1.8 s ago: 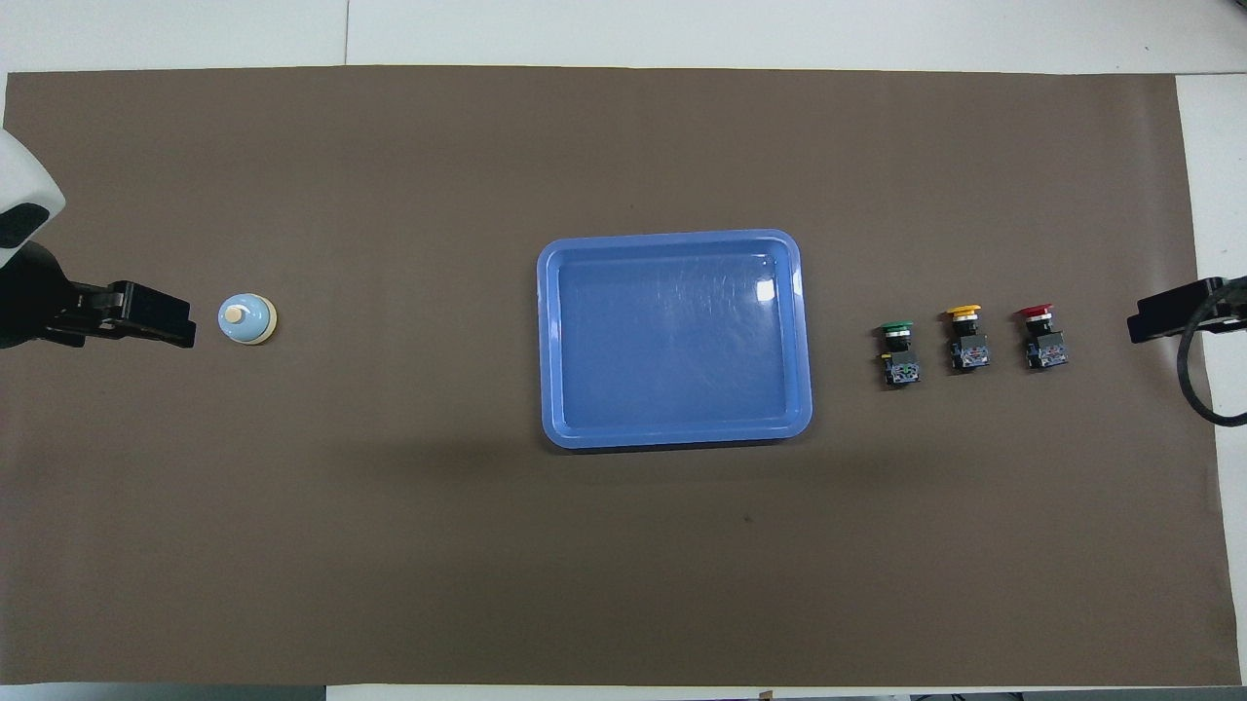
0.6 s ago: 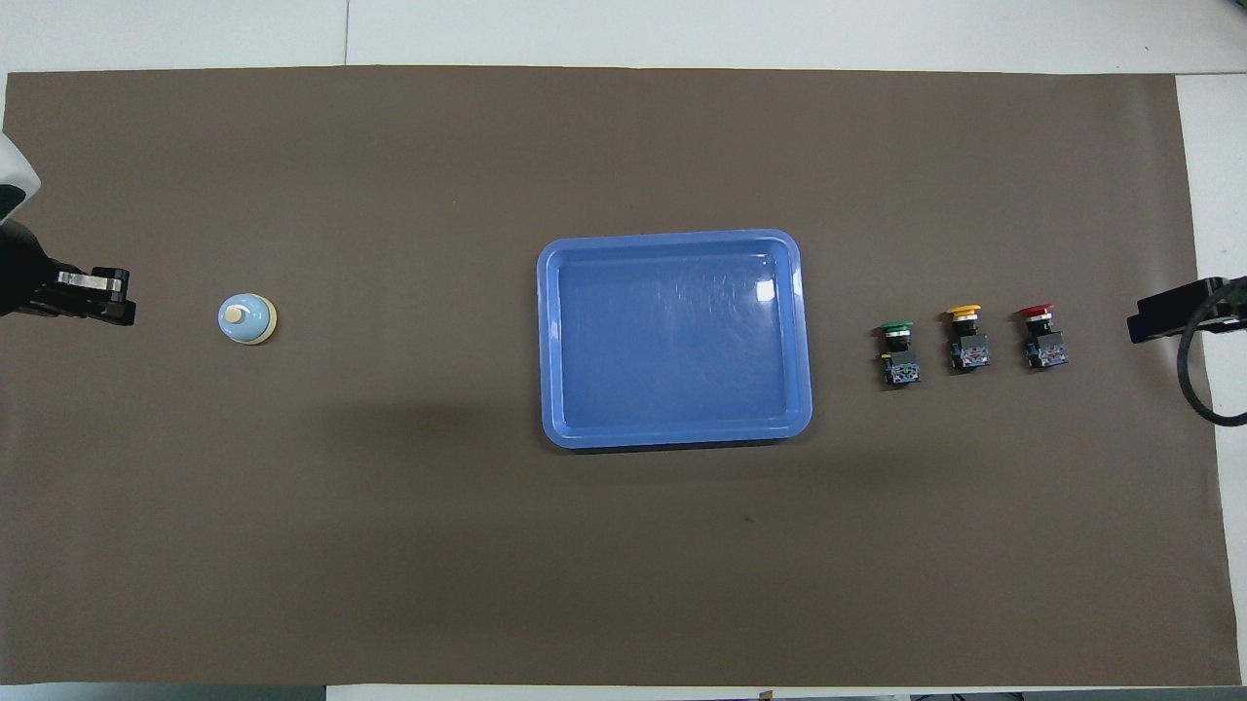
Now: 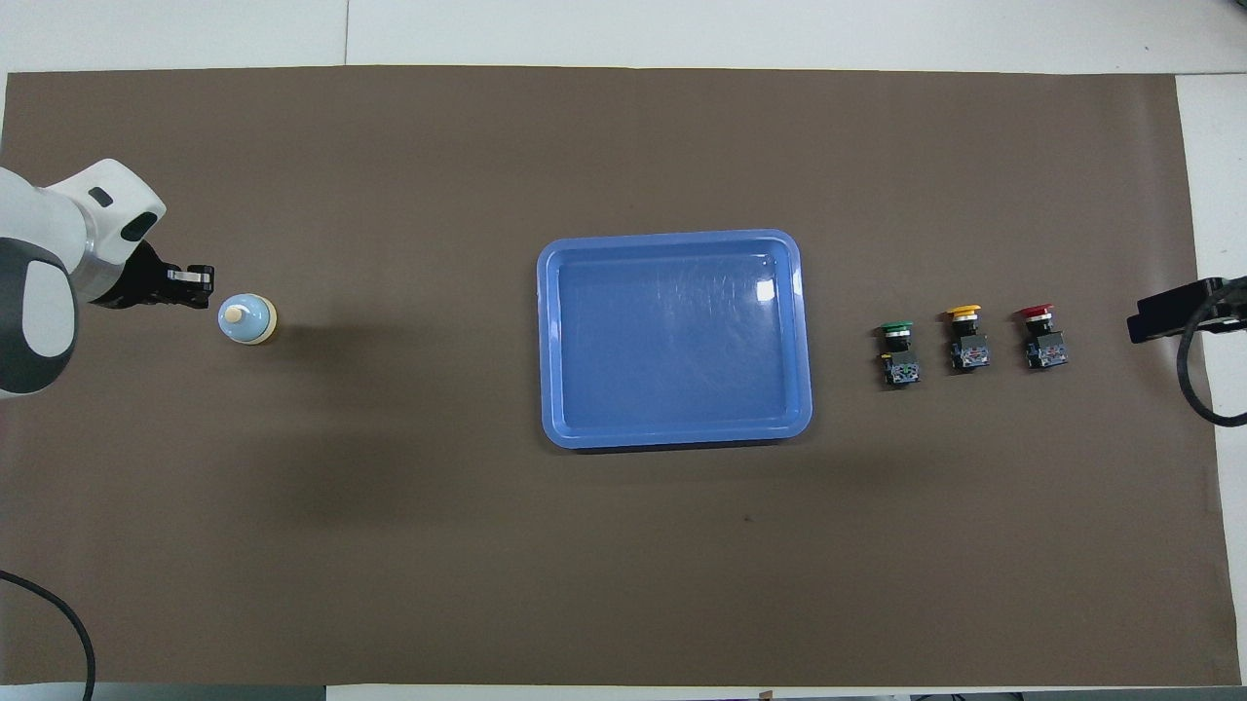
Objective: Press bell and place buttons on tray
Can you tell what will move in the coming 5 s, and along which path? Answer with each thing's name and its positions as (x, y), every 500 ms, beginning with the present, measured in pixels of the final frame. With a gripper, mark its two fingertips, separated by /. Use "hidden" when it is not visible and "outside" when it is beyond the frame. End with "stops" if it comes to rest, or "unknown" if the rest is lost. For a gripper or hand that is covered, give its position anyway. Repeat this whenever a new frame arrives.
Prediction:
robot's left gripper: (181, 291)/(180, 291) (212, 317)/(211, 317) (207, 316)/(207, 316) (139, 311)/(98, 312) (139, 324)/(29, 317) stops

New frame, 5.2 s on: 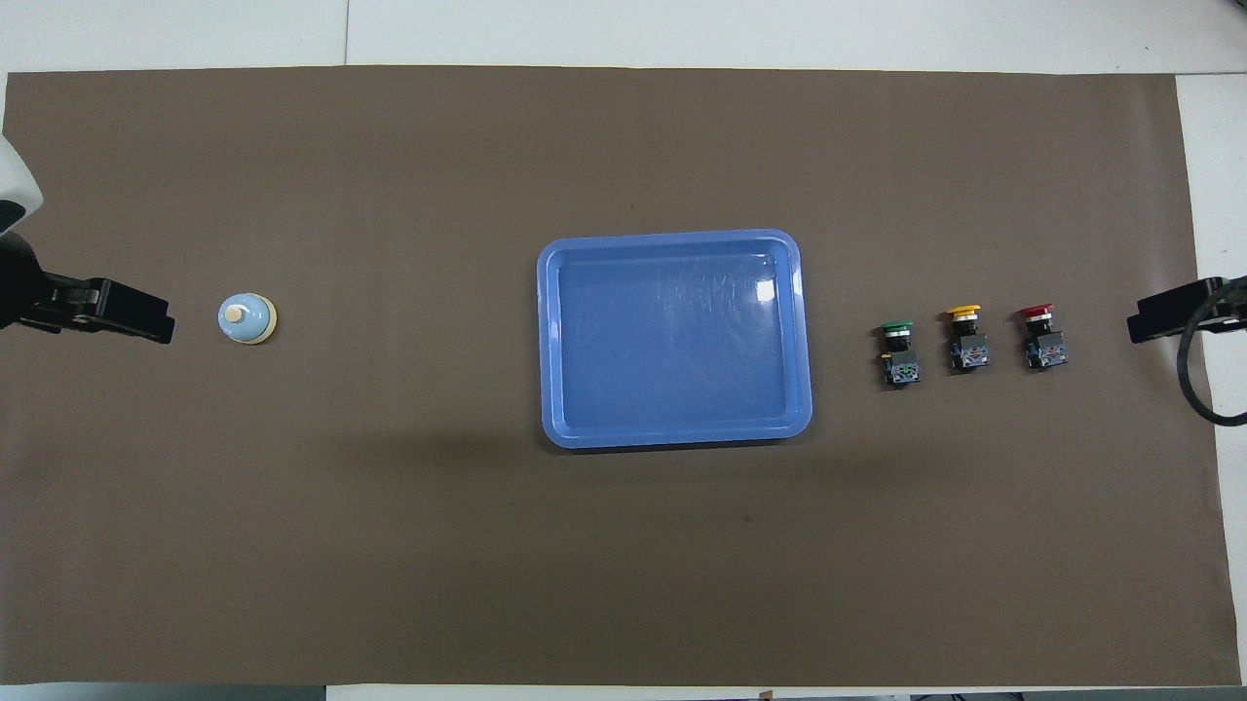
green-capped push button: (898, 354) (898, 354) (898, 354) (898, 354) (898, 354) (898, 354) (898, 354) (898, 344) (847, 313) (756, 288) hidden
robot's right gripper: outside/(1142, 328) (1245, 329)/(1136, 338) (1107, 278)/(1007, 291) (978, 280)/(900, 291) (948, 325)/(877, 336) (940, 350)/(872, 362) (929, 356)/(868, 368) (910, 355)/(881, 360) (900, 306)/(868, 310) (713, 312)/(680, 311) (643, 327)/(613, 323)

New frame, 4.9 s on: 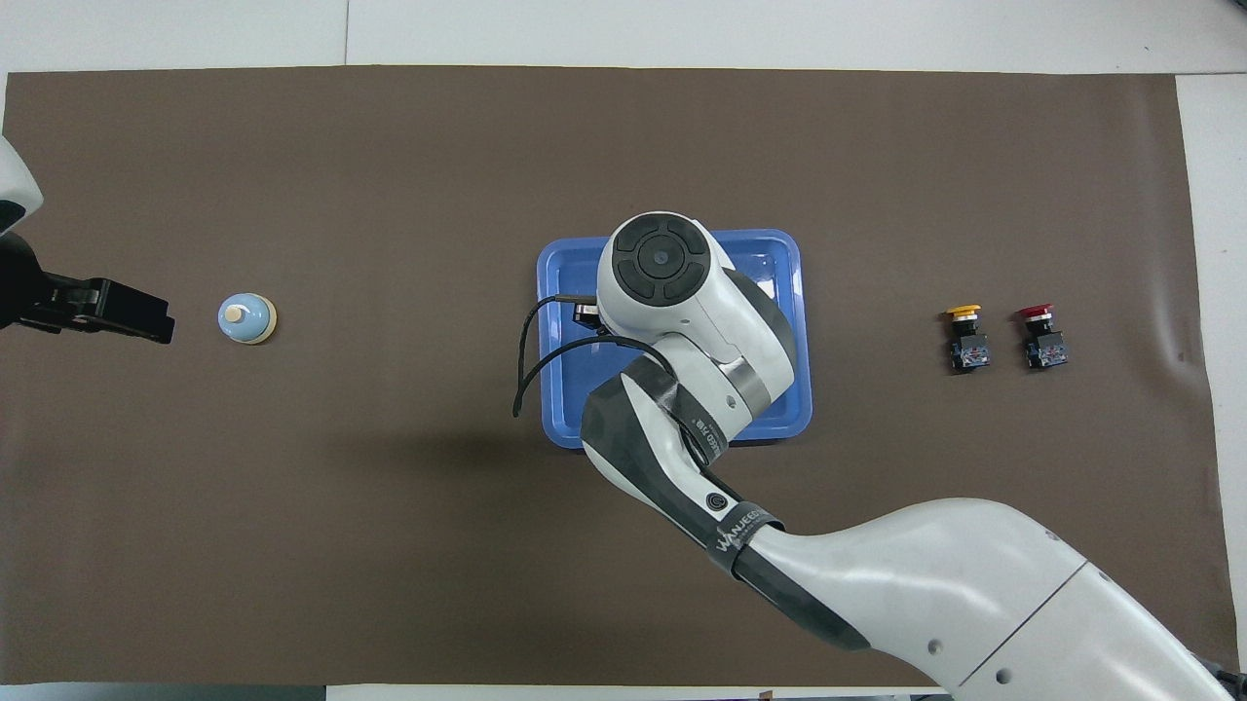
yellow-capped push button: (966, 339) (966, 339) (966, 339) (966, 339) (966, 339) (966, 339) (966, 339) (966, 339) (966, 339) (960, 310) (771, 304)
robot's right gripper: (649, 328)/(619, 324) (633, 343)/(603, 340) (631, 348)/(602, 347) (642, 340)/(593, 340) (782, 259)/(705, 270) (977, 248)/(903, 261) (1014, 300)/(945, 313) (1000, 330)/(933, 341) (989, 340)/(942, 349) (981, 323)/(952, 329) (796, 304)/(763, 305)

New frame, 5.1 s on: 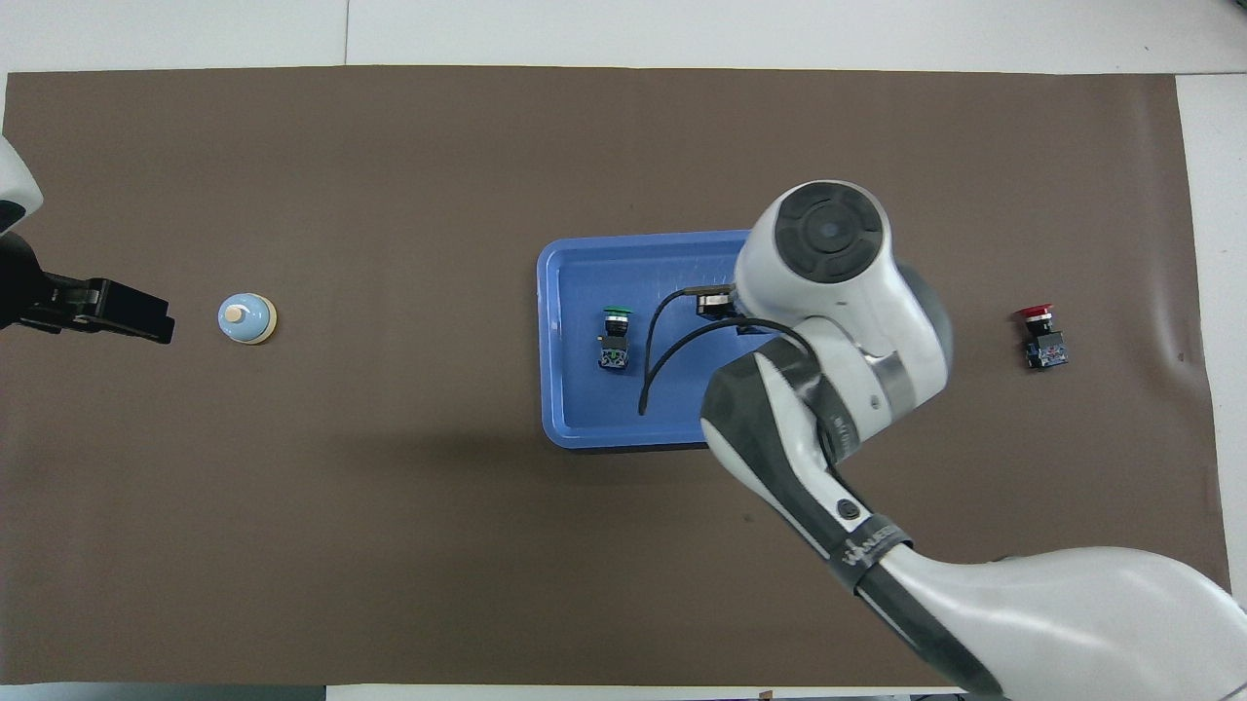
yellow-capped push button: (744, 304) hidden hidden (680, 315) stops
red-capped push button: (1042, 337) (1042, 337) (1042, 337) (1042, 337) hidden hidden (1042, 337) (1042, 337) (1029, 321) (824, 294) (746, 318)
robot's right gripper: (769, 312)/(737, 312) (695, 325)/(666, 323) (710, 324)/(655, 320) (838, 261)/(762, 270) (1034, 259)/(963, 281) (1062, 305)/(998, 326) (1071, 322)/(1006, 341) (1072, 338)/(1016, 356) (1047, 328)/(1019, 337) (842, 311)/(810, 313) (752, 333)/(722, 331)

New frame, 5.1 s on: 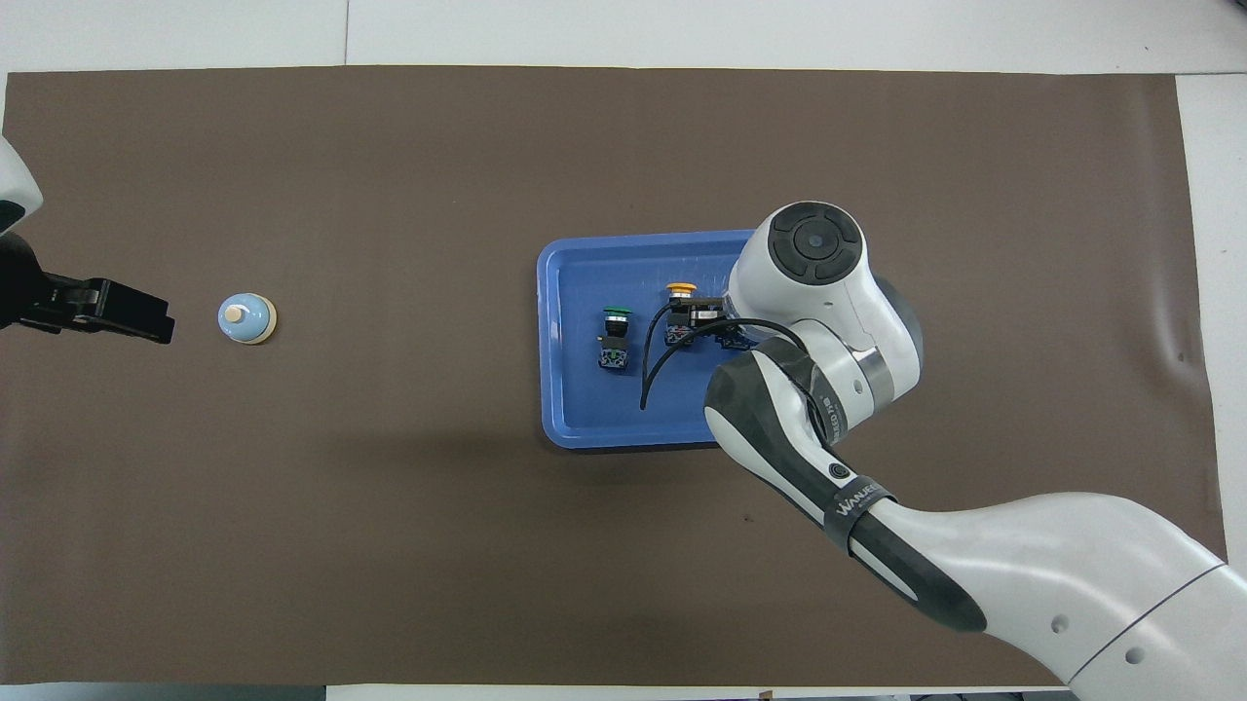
robot's right gripper: (752, 333)/(722, 332) (758, 340)/(716, 337) (860, 300)/(781, 303) (1058, 300)/(965, 309) (1128, 301)/(1028, 311) (1184, 300)/(1083, 310) (1207, 295)/(1101, 306) stops

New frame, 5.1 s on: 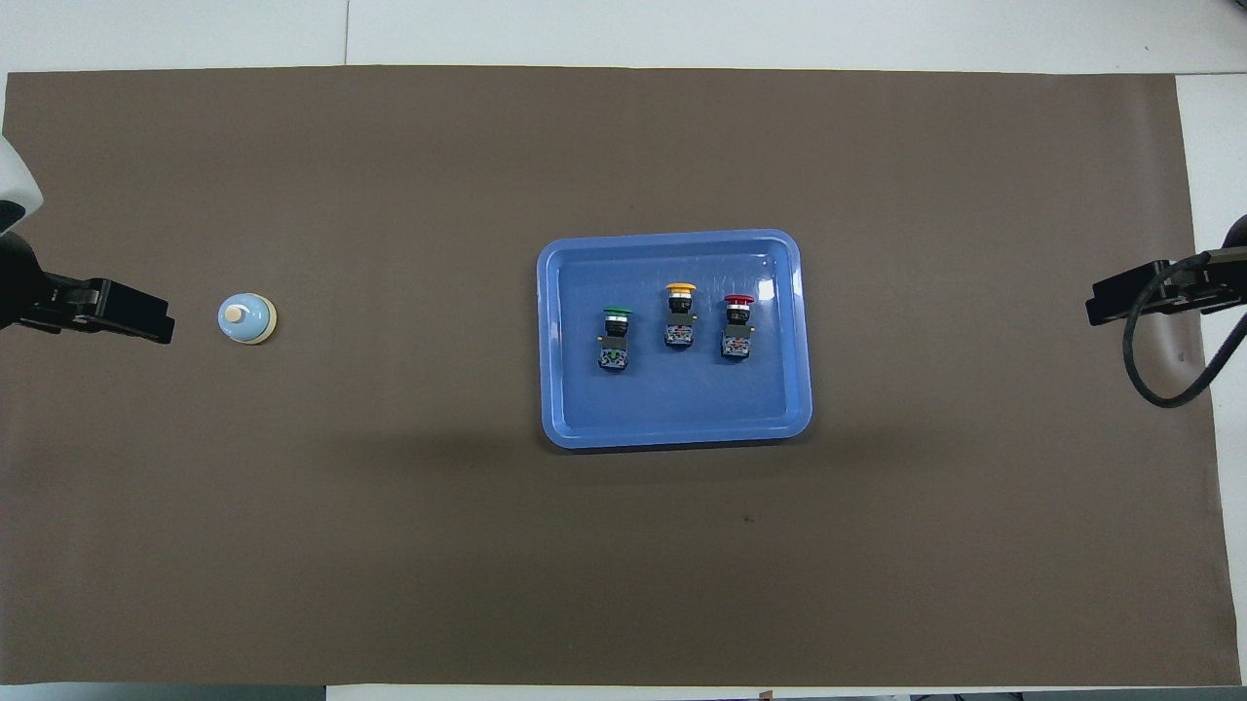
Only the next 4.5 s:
robot's left gripper: (144, 326)/(35, 318) (139, 328)/(55, 322) (137, 302)/(136, 302) (202, 297)/(201, 297) (216, 313)/(215, 313) (207, 313)/(199, 314) (186, 335)/(98, 330) (161, 310)/(63, 306) (159, 287)/(57, 281) (171, 287)/(69, 279)

